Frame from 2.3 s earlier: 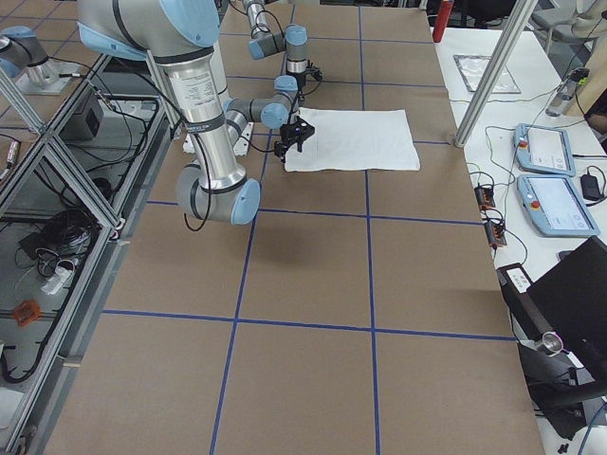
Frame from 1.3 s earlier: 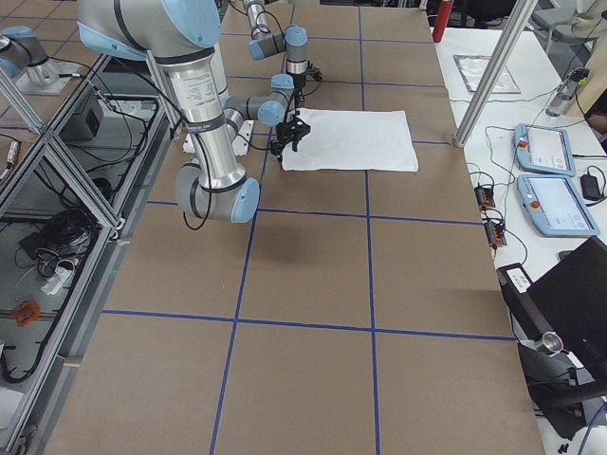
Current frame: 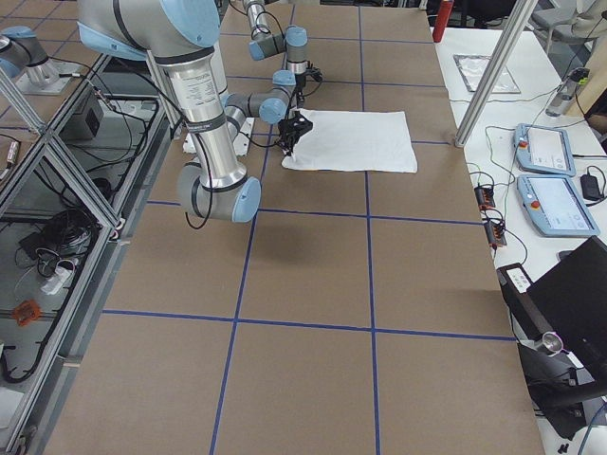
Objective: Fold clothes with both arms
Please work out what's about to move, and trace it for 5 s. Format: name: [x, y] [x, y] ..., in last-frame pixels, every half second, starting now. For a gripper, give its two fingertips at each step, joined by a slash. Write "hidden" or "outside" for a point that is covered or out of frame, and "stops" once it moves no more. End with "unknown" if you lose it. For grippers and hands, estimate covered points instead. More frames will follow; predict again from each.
white cloth: [348, 141] [339, 138] [330, 135] [321, 133] [320, 133] [320, 134] [324, 133] [329, 132] [332, 131] stops
robot's left gripper: [297, 115]/[297, 116] [297, 115]/[297, 115] [291, 103]/[291, 104] [266, 93]/[266, 94] [261, 84]/[262, 85] [280, 84]/[281, 85] [306, 87]/[307, 88] [327, 88]/[327, 89] [338, 93]/[339, 93] [347, 96]/[347, 96] [349, 97]/[350, 97]
robot's right gripper: [291, 154]/[289, 156] [292, 150]/[291, 151] [286, 142]/[286, 143] [268, 126]/[268, 127] [267, 124]/[266, 125] [285, 125]/[285, 125] [308, 122]/[307, 123] [332, 120]/[331, 121] [343, 121]/[343, 121] [348, 121]/[347, 121] [348, 124]/[347, 125]

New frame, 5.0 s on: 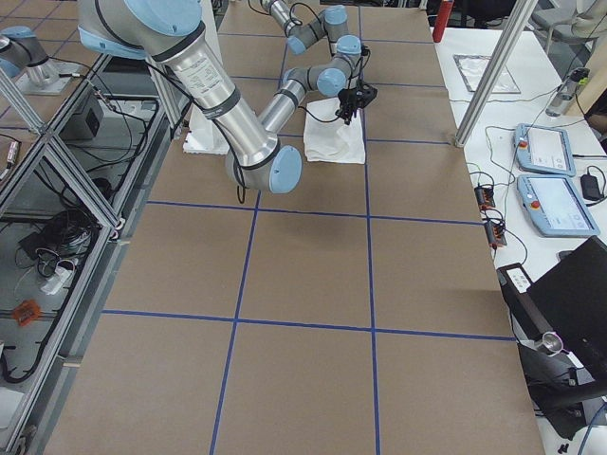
robot's left gripper: [349, 97]/[350, 97] [354, 89]/[360, 92] [364, 74]/[374, 79] [370, 66]/[379, 71] [371, 62]/[379, 68] [371, 61]/[380, 67] [373, 58]/[382, 64] [380, 42]/[384, 49] [389, 10]/[387, 20] [381, 6]/[379, 16] [370, 7]/[368, 17]
robot's right gripper: [348, 124]/[347, 124] [355, 122]/[349, 128] [362, 113]/[350, 129] [344, 116]/[339, 132] [335, 121]/[335, 135] [359, 123]/[362, 135] [378, 123]/[381, 136] [396, 142]/[402, 157] [409, 196]/[420, 216] [403, 252]/[413, 275] [394, 281]/[401, 308]

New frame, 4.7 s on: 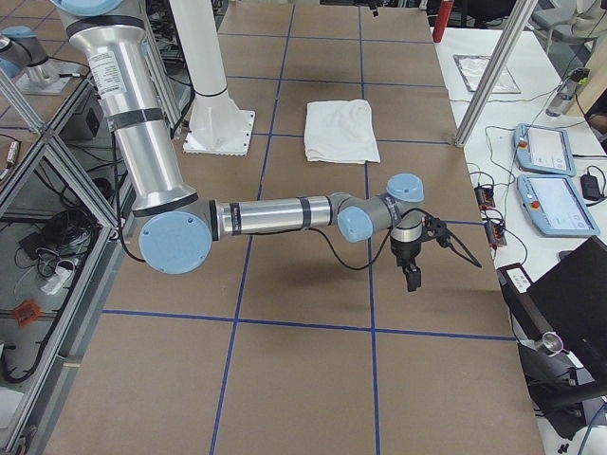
robot's left gripper: [377, 7]/[374, 16] [367, 5]/[364, 15] outside outside outside stops
robot's right gripper: [400, 270]/[410, 293] [390, 280]/[394, 309] [370, 270]/[367, 303] [344, 267]/[340, 300] [331, 279]/[327, 313] stops

